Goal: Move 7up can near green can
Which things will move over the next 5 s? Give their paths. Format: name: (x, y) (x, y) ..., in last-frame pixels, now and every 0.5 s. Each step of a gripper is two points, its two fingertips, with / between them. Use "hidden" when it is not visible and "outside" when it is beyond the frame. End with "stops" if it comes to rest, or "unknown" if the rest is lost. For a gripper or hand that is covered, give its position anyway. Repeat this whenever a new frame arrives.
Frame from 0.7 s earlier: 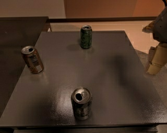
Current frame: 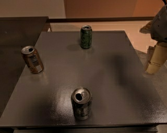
silver and green 7up can: (82, 103) (82, 103) (82, 103) (82, 103) (82, 103) (82, 103) (82, 103) (82, 103) (81, 103) (79, 87) (82, 67)
robot gripper with beige fingers: (140, 31)/(146, 76) (127, 42)/(139, 91) (115, 53)/(132, 106) (103, 63)/(122, 120) (93, 69)/(111, 126) (86, 71)/(103, 129) (79, 75)/(94, 129) (75, 81)/(86, 125) (73, 89)/(79, 114) (72, 74)/(76, 95) (77, 55)/(78, 73)

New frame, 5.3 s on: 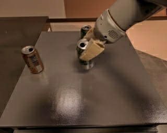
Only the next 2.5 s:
silver and green 7up can: (85, 54) (91, 47) (94, 43) (96, 42) stops
robot gripper with beige fingers: (81, 43)/(80, 58) (88, 37)/(86, 49) (92, 33)/(89, 45) (94, 32)/(91, 42) stops

